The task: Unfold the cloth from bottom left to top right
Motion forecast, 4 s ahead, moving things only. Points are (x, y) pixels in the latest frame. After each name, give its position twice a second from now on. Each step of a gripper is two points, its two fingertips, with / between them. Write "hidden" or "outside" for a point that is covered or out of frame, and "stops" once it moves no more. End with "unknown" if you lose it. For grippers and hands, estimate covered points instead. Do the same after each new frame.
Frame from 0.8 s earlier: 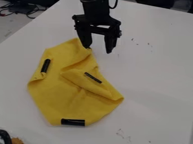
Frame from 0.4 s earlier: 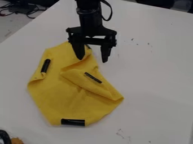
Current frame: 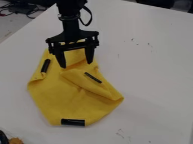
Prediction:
yellow cloth with black tape: (72, 85) (72, 85) (72, 85) (72, 85) (75, 84) (80, 80) (85, 79) (86, 79) (87, 80)
black robot gripper: (64, 68)/(90, 64) (63, 74)/(84, 65) (66, 79)/(80, 71) (70, 83)/(77, 77) (83, 75)/(87, 72) (109, 62)/(114, 60) (131, 58)/(137, 56) (126, 57)/(140, 54) (121, 41)/(143, 35)

